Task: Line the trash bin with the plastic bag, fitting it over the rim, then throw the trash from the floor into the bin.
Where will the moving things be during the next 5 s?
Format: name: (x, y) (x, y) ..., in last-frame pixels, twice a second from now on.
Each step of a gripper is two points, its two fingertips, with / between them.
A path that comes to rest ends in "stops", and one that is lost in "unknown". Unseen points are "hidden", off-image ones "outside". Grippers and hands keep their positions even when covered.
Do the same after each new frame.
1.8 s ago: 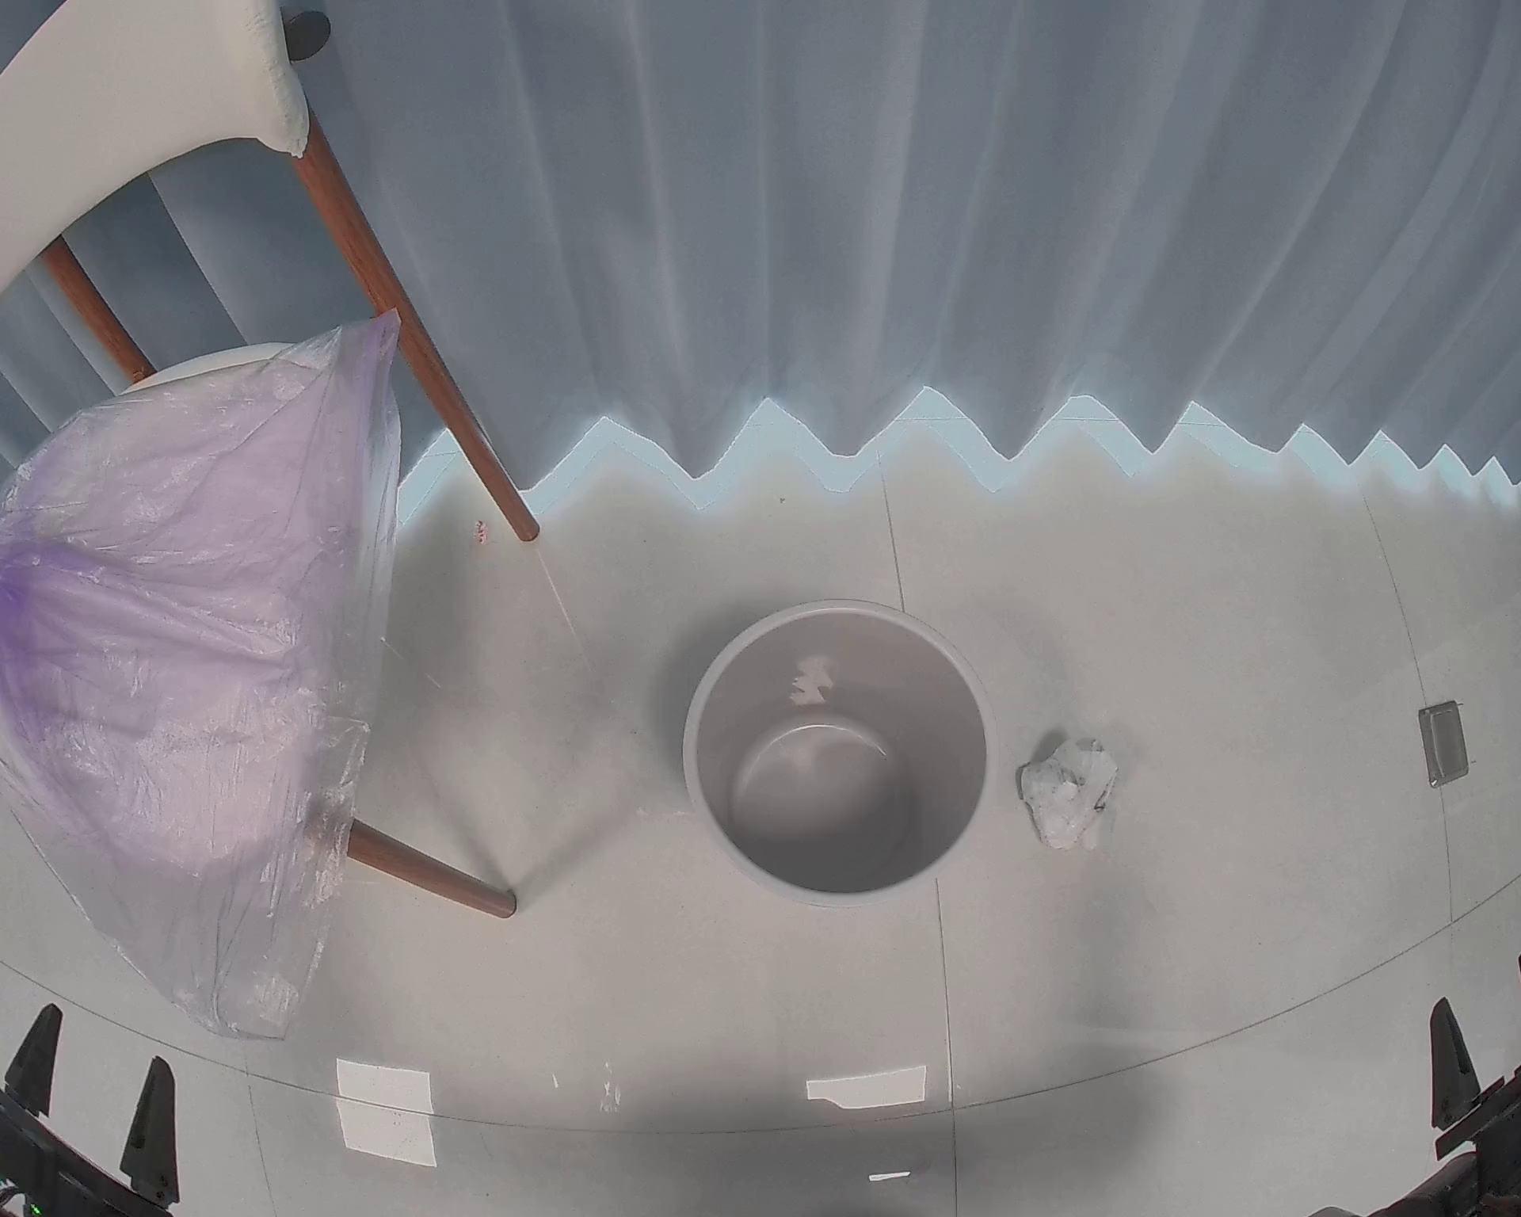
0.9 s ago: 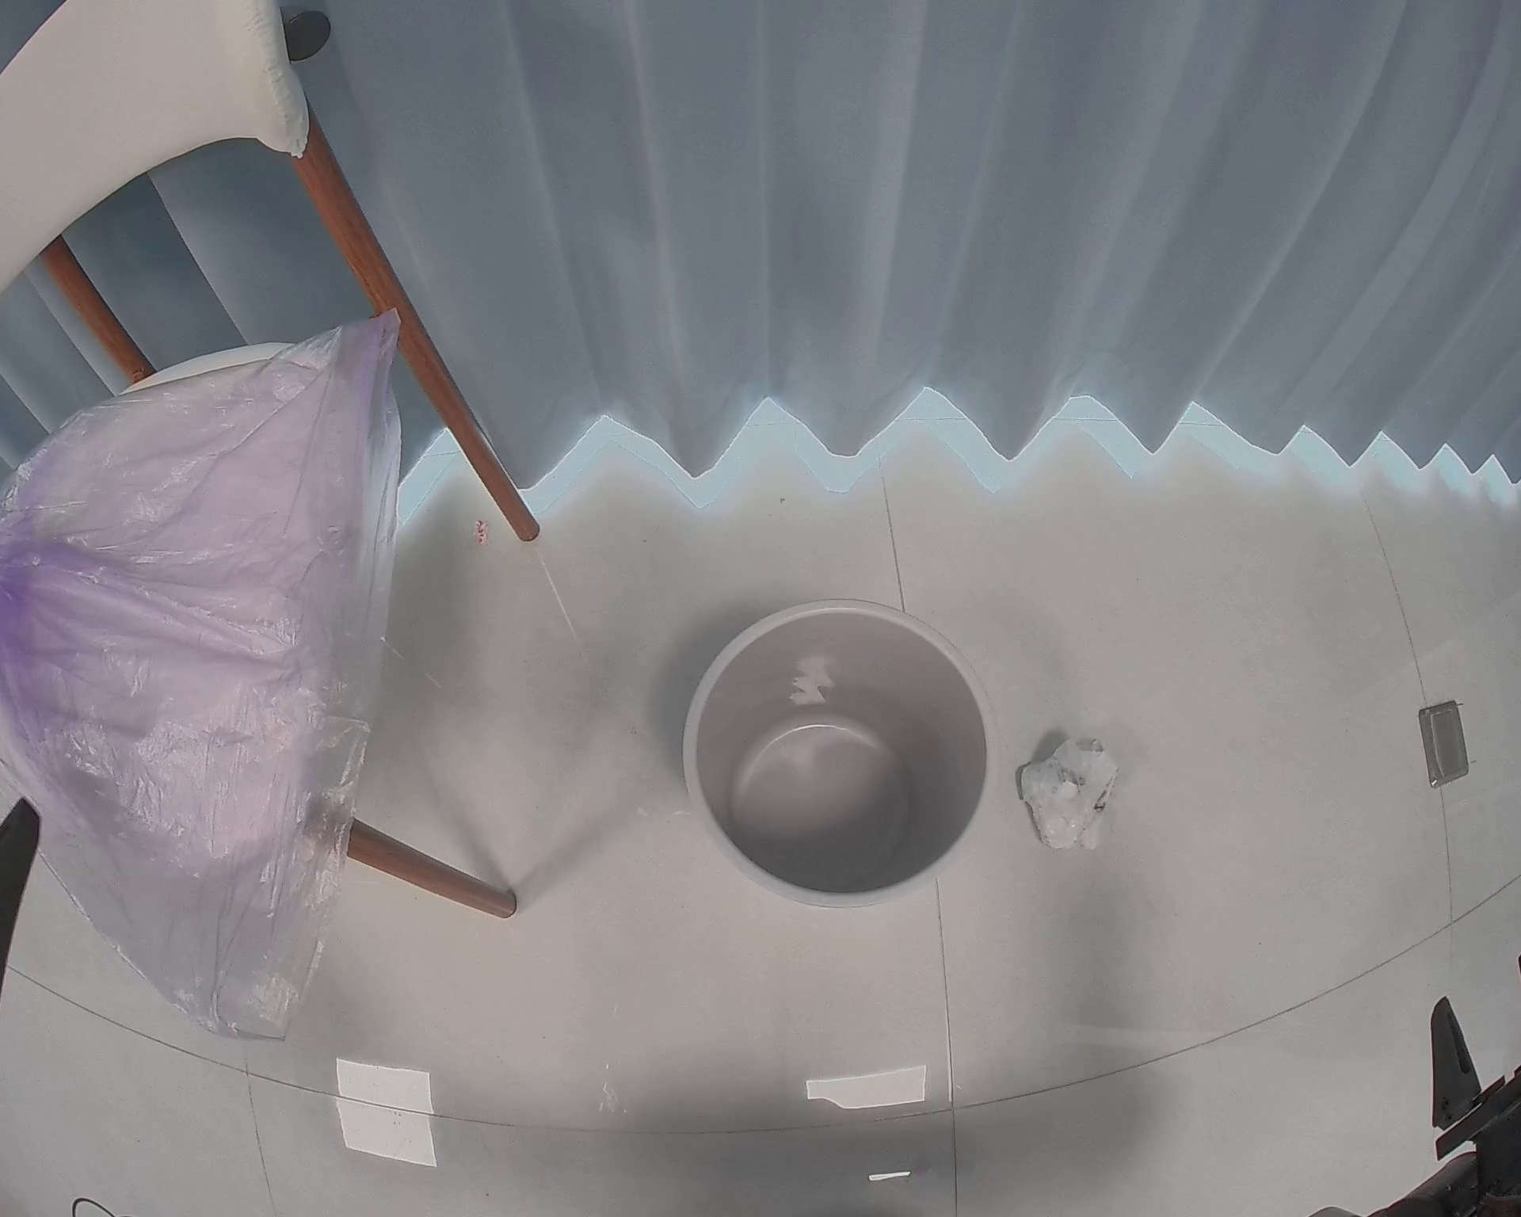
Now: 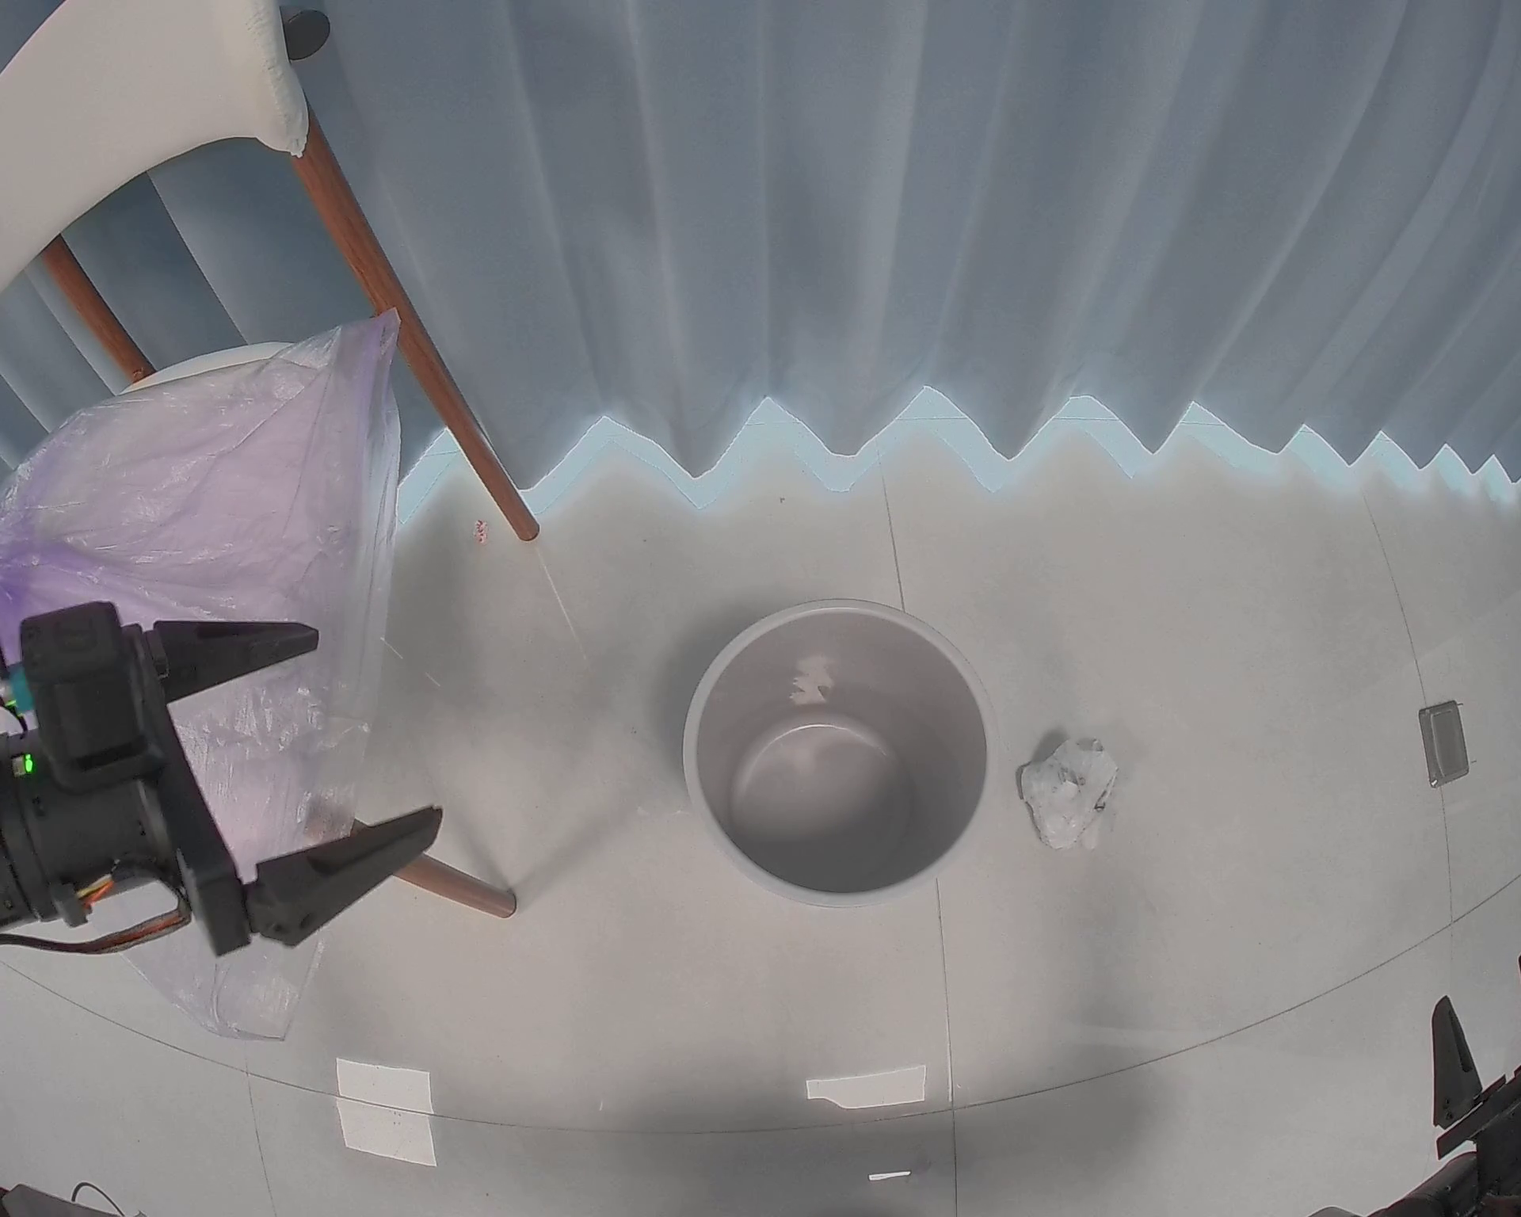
purple plastic bag: (195, 666) (195, 666) (195, 666) (193, 658) (191, 650) (240, 661) (308, 639) (334, 621) (416, 599) (737, 666) (787, 692)
robot's left gripper: (319, 640)/(435, 818) (281, 600)/(428, 721) (275, 568)/(396, 692) (278, 549)/(396, 659) (303, 610)/(326, 632) (361, 603)/(368, 604) (362, 388)/(365, 381) (427, 342)/(420, 327) (679, 149)/(675, 126) (931, 317)/(935, 302) (902, 515)/(906, 509)

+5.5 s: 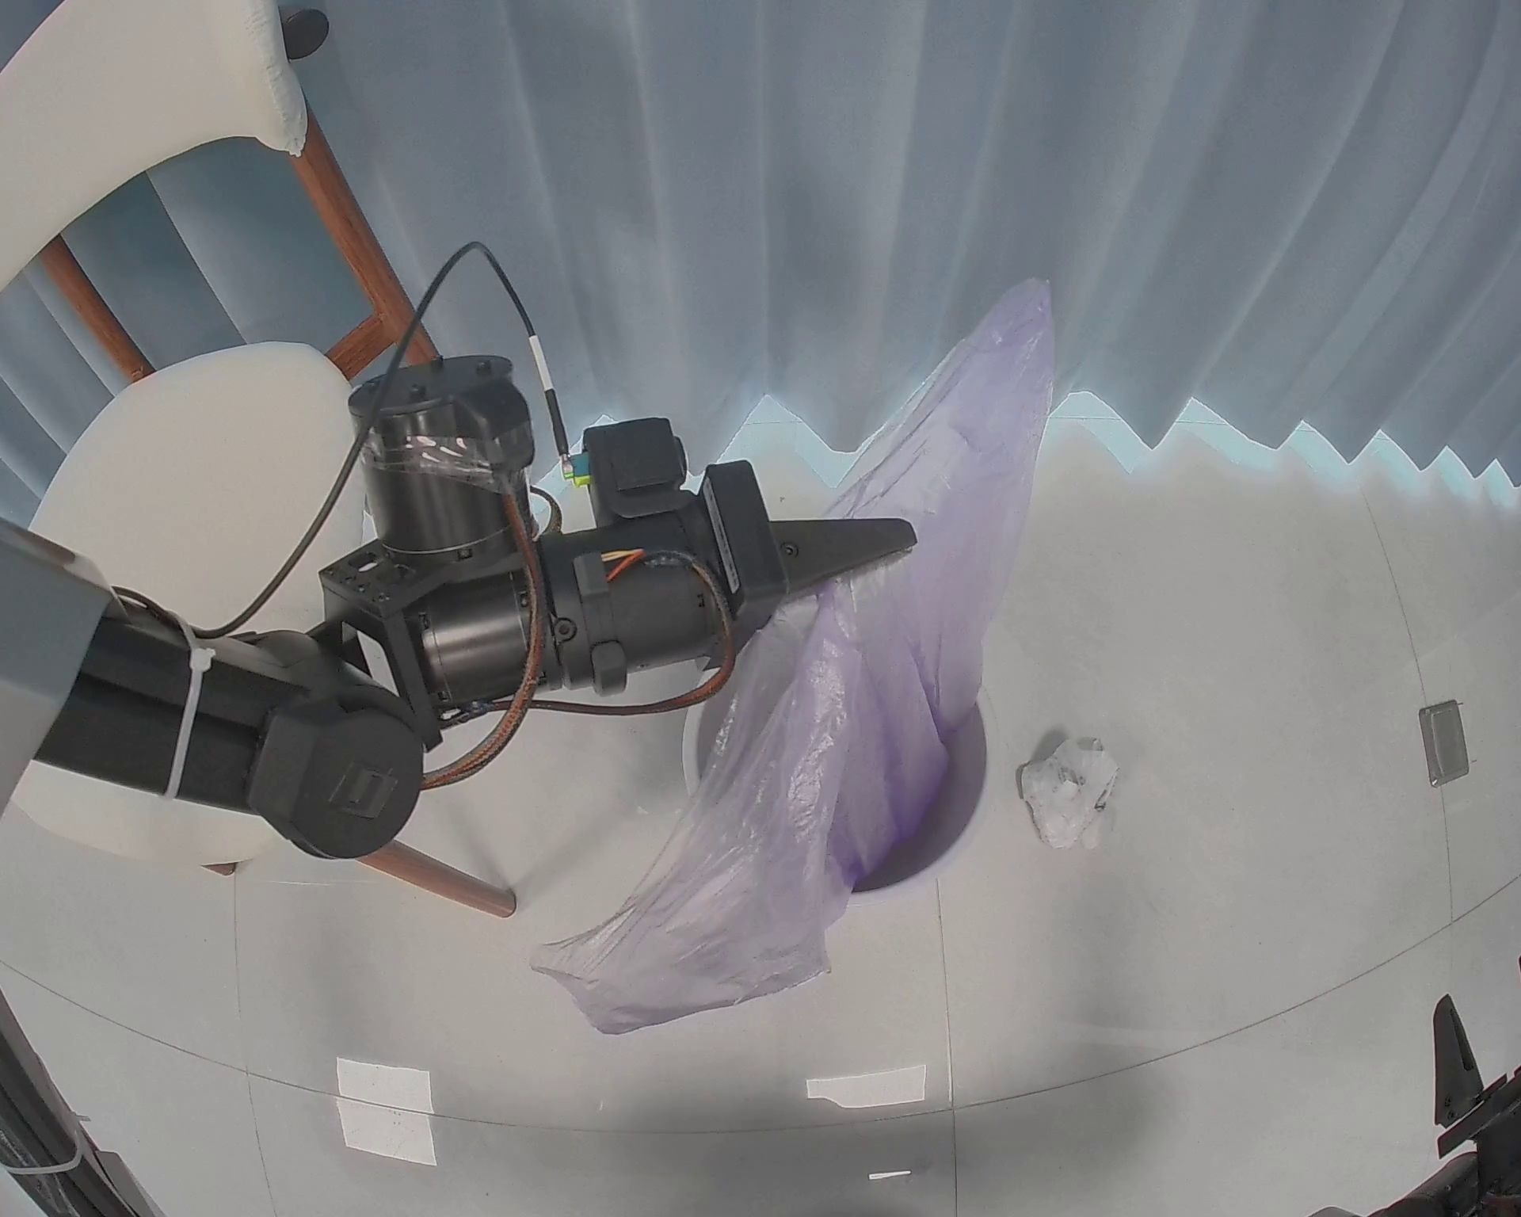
purple plastic bag: (837, 718) (851, 725) (891, 701) (840, 727) (813, 748) (815, 780) (832, 789) (815, 813) (798, 837) (790, 854) (817, 843)
robot's left gripper: (903, 542)/(907, 538) (908, 608)/(912, 606) (903, 623)/(908, 622) (825, 682)/(830, 682) (781, 672)/(787, 673) (801, 664)/(808, 665) (824, 751)/(831, 753) (799, 823)/(806, 826) (787, 803)/(794, 805) (787, 775)/(794, 777) (866, 742)/(873, 744)
robot's right gripper: (1445, 1004)/outside (1446, 1004)/outside (1445, 1004)/outside (1437, 1012)/(1518, 964) (1461, 943)/outside (1314, 848)/(1376, 835) (1135, 748)/(1217, 756) (1043, 619)/(1053, 622) (859, 765)/(864, 765) (970, 745)/(975, 745) (1065, 843)/(1070, 843)

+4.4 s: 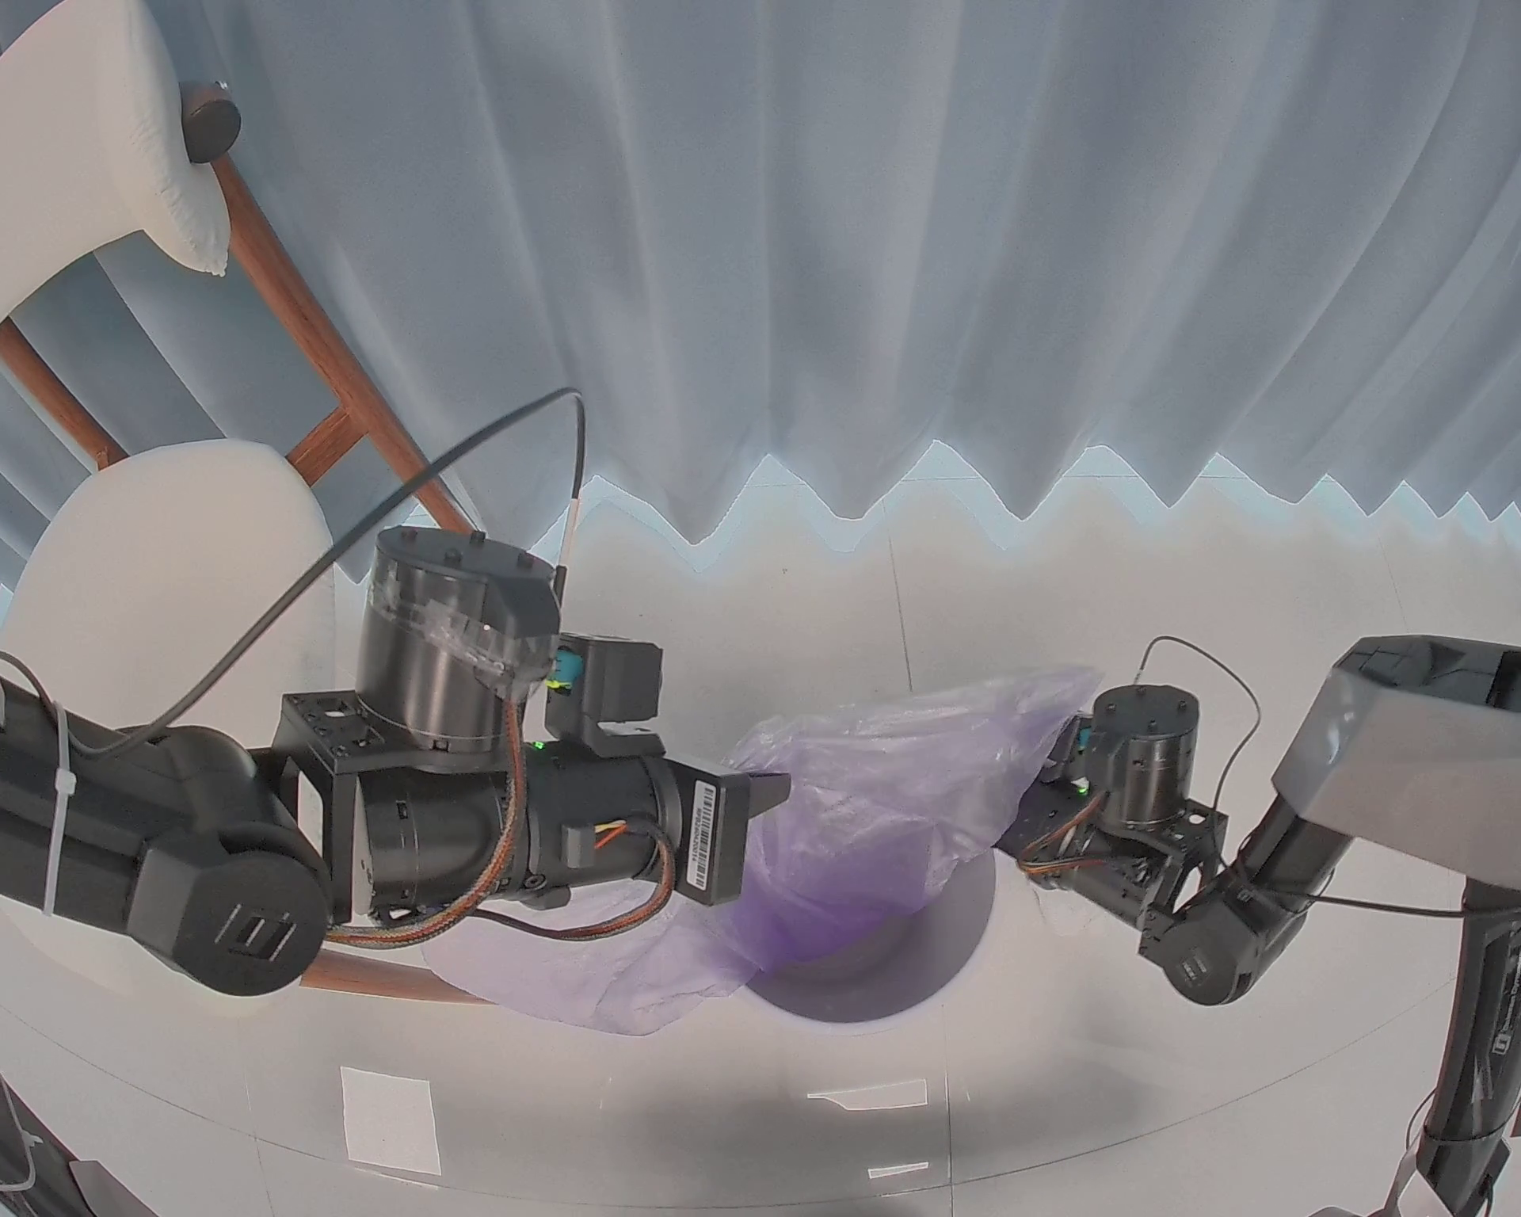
purple plastic bag: (784, 856) (811, 845) (838, 834) (841, 832) (856, 821) (879, 812) (866, 834) (859, 858) (875, 885) stops
robot's left gripper: (780, 786)/(787, 789) (844, 746)/(851, 748) (947, 735)/(954, 736) (942, 729)/(950, 730) (932, 720)/(940, 721) (914, 720)/(921, 721) (859, 759)/(866, 761) (857, 808)/(863, 812) (884, 870)/(890, 875) (876, 869)/(882, 874) (870, 863)/(876, 868)
robot's right gripper: (923, 756)/(928, 757) (1078, 813)/(1082, 813) (940, 968)/(946, 967) (753, 1041)/(759, 1039) (712, 973)/(719, 973) (799, 922)/(805, 923) (878, 1078)/(884, 1078) (1100, 850)/(1108, 859) (1130, 637)/(1179, 775) (1073, 739)/(1140, 868) (1020, 812)/(1100, 923)

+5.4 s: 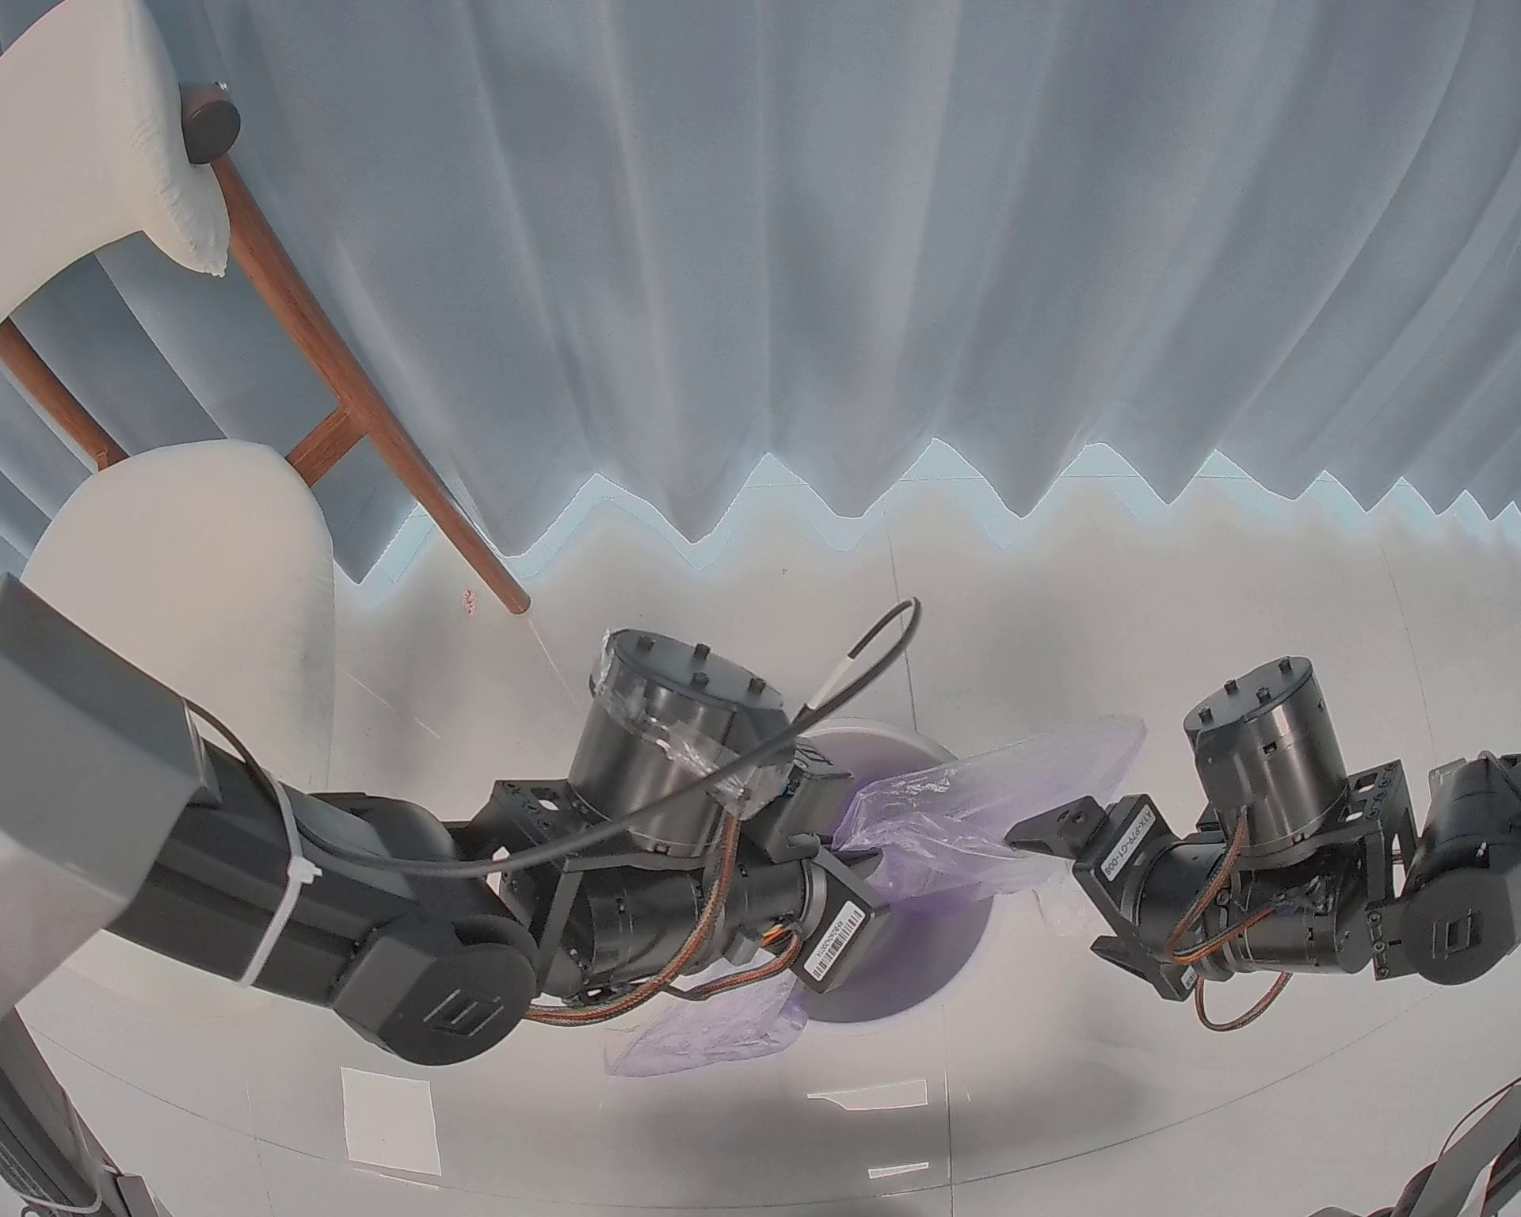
purple plastic bag: (867, 884) (866, 881) (861, 873) (864, 860) (886, 871) (904, 880) (907, 877) (898, 864) (875, 846) (859, 822) (876, 771)
robot's left gripper: (868, 855)/(874, 860) (873, 853)/(879, 858) (867, 843)/(891, 859) (730, 809)/(883, 863) (609, 869)/(753, 912) (667, 877)/(804, 931) (733, 907)/(753, 915) (738, 872)/(743, 870) (713, 940)/(718, 938) (718, 796)/(723, 793) (706, 774)/(710, 770)
robot's right gripper: (1017, 845)/(1100, 949) (991, 838)/(1050, 912) (989, 849)/(994, 854) (1010, 867)/(1016, 867) (1047, 864)/(1052, 863) (1053, 858)/(1057, 858) (1064, 842)/(1069, 842) (1085, 808)/(1090, 808) (1012, 718)/(1016, 720) (1004, 656)/(1008, 659) (1013, 649)/(1064, 682)

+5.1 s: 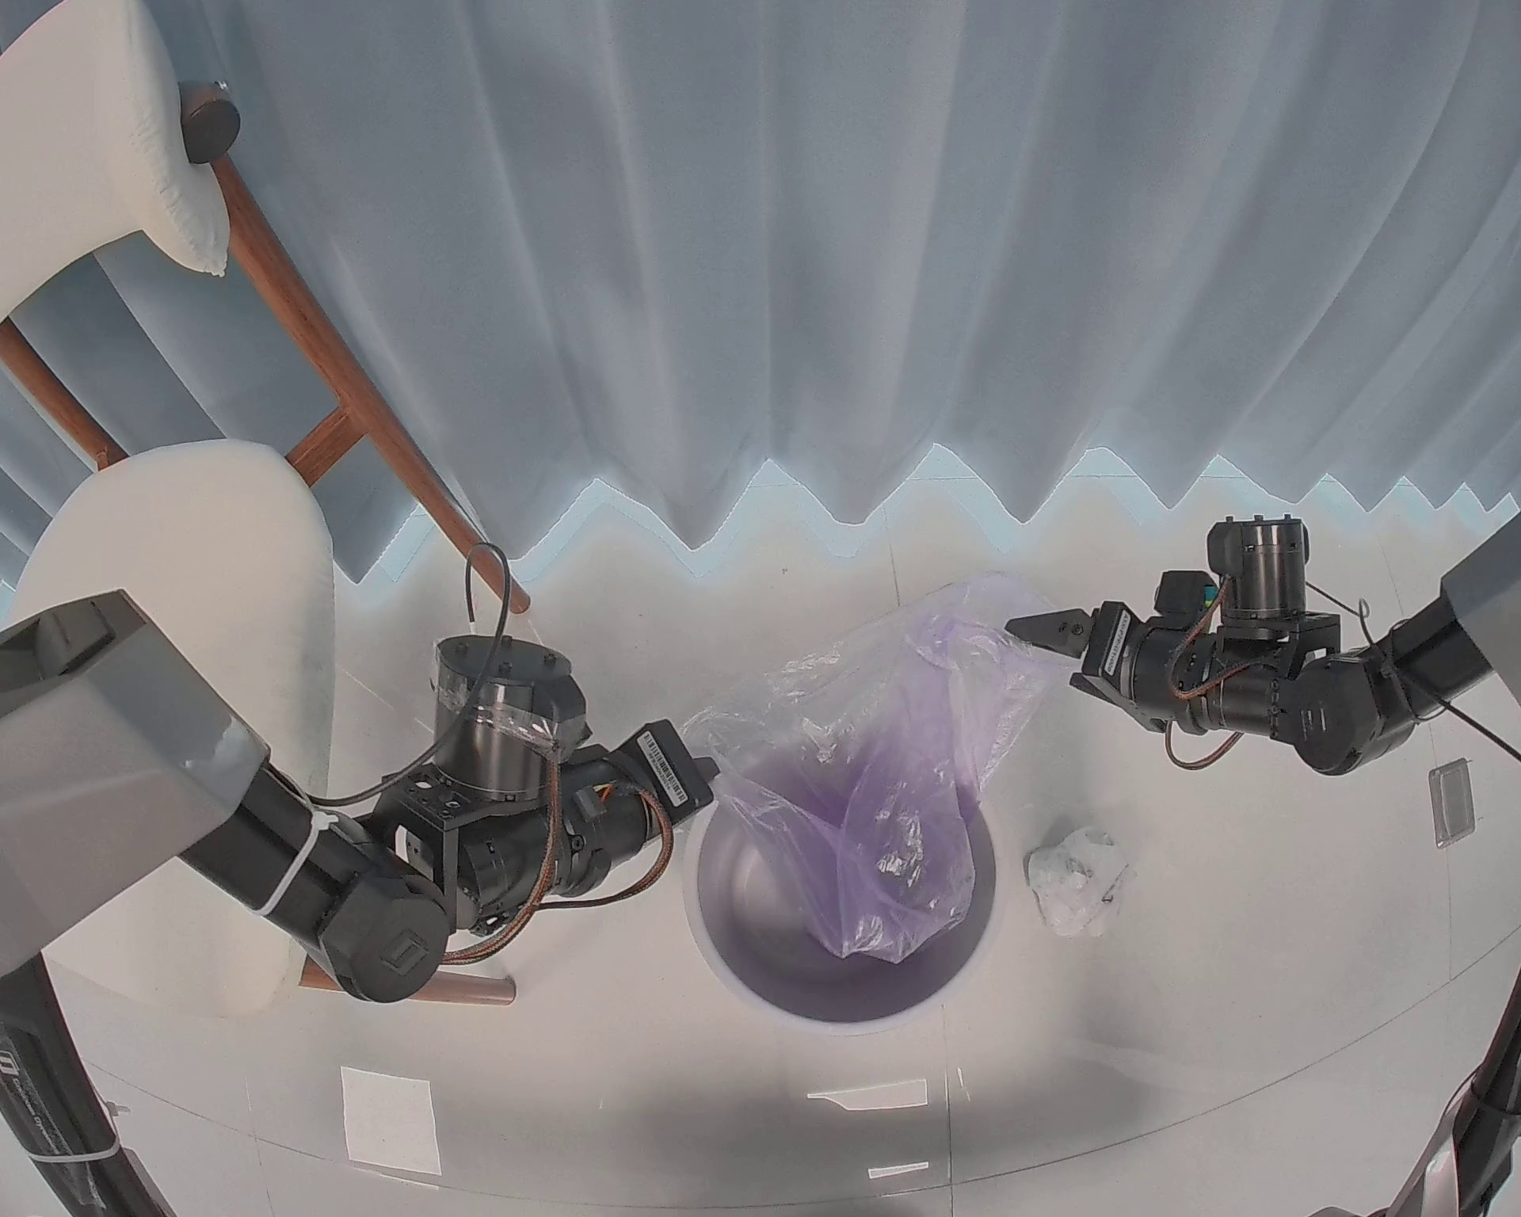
purple plastic bag: (879, 761) (890, 791) (898, 817) (902, 827) (913, 835) (893, 793) (851, 765) (843, 814) (842, 835) (839, 845) (837, 856)
robot's left gripper: (710, 775)/(715, 771) (768, 807)/(774, 804) (787, 818)/(794, 816) (754, 810)/(759, 807) (618, 897)/(624, 895) (616, 831)/(622, 828) (605, 779)/(609, 776) (603, 874)/(609, 872) (614, 966)/(619, 964) (619, 945)/(625, 944) (548, 967)/(658, 966)
robot's right gripper: (1011, 637)/(1077, 687) (1003, 685)/(1073, 749) (935, 731)/(1025, 779) (962, 769)/(968, 772) (1129, 822)/(1133, 825) (1098, 759)/(1102, 762) (1060, 708)/(1064, 711) (1052, 791)/(1056, 794) (1060, 881)/(1065, 883) (1064, 900)/(1071, 902) (1054, 907)/(1133, 933)

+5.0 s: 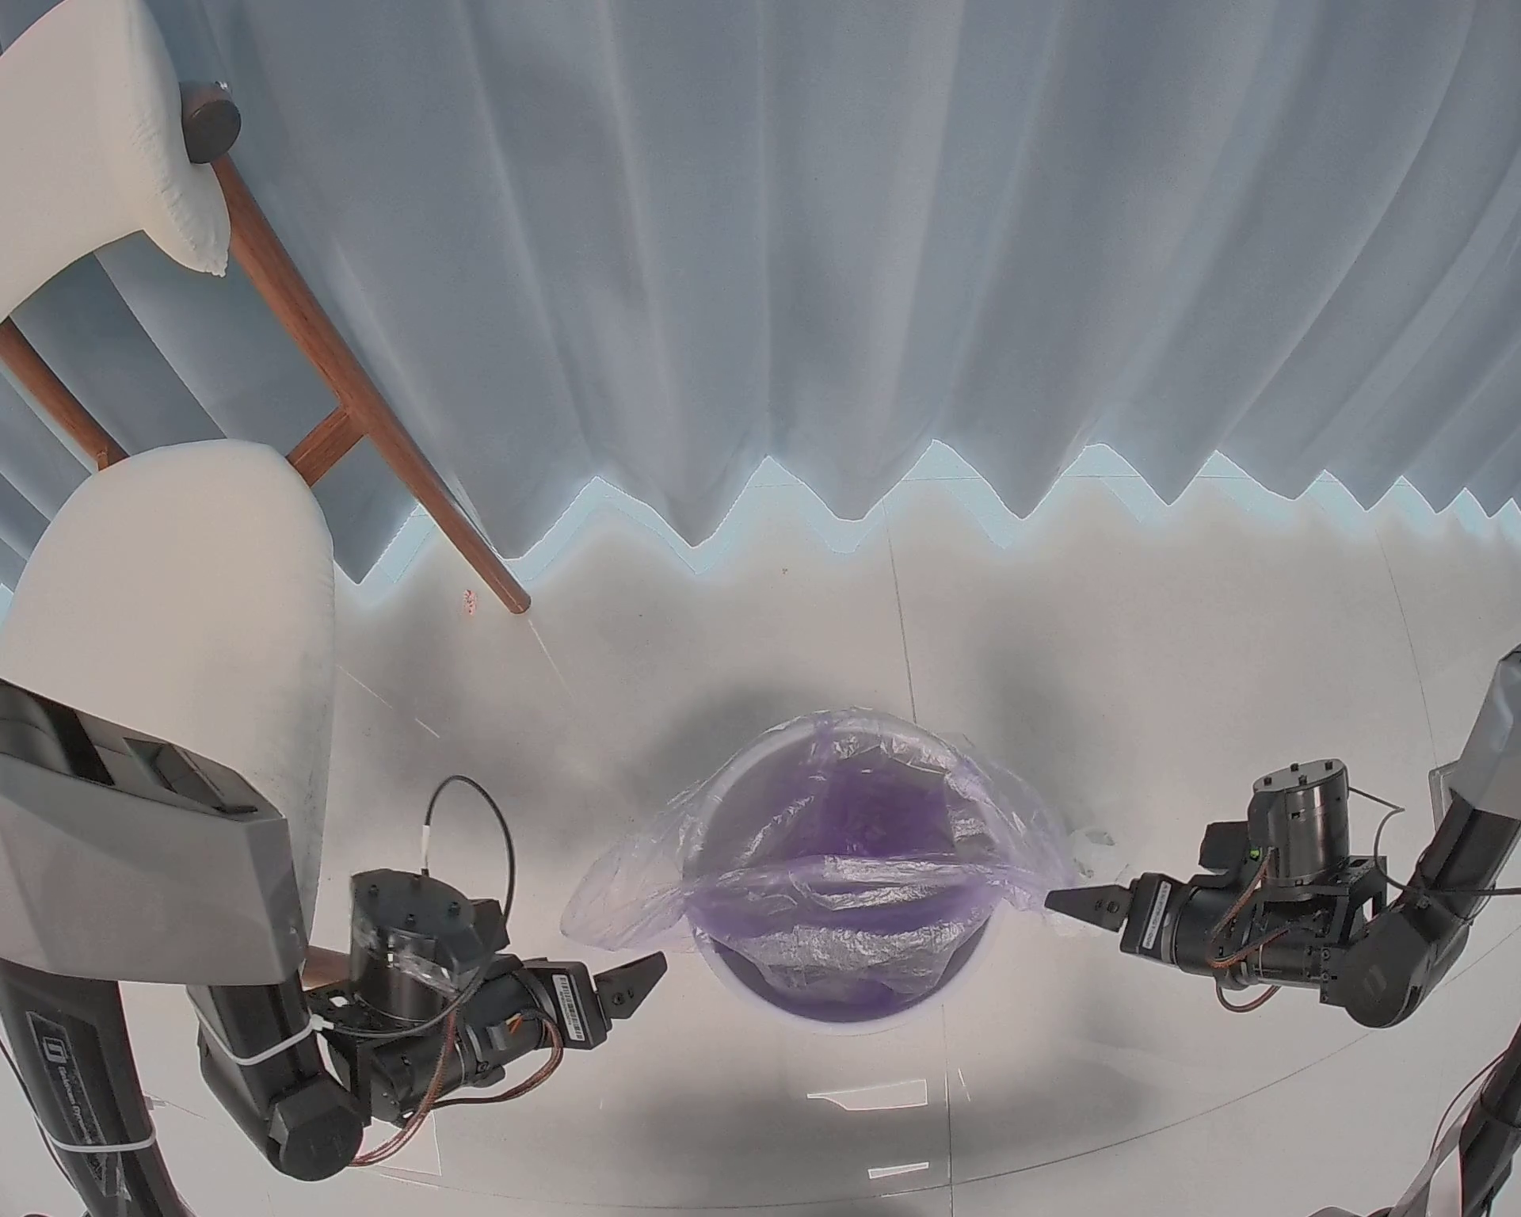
purple plastic bag: (837, 856) (840, 856) (841, 856) (848, 862) (856, 870) (856, 894) (858, 905) (865, 899) (860, 891) (854, 837) (848, 782)
robot's left gripper: (548, 967)/(658, 966) (590, 965)/(669, 921) (702, 976)/(784, 893) (720, 928)/(777, 860) (740, 948)/(744, 943) (722, 1040)/(728, 1037) (706, 1065)/(712, 1063) (659, 1073)/(766, 1043) (621, 1063)/(733, 1028) (610, 1009)/(702, 961) (592, 961)/(661, 894)
robot's right gripper: (1054, 907)/(1133, 933) (1062, 845)/(1119, 933) (997, 816)/(1057, 919) (967, 872)/(992, 907) (1004, 953)/(1009, 958) (1017, 1037)/(1022, 1040) (1016, 1058)/(1023, 1060) (968, 1036)/(1069, 1067) (1026, 996)/(1114, 1039) (1036, 849)/(1104, 928) (965, 779)/(1031, 881)

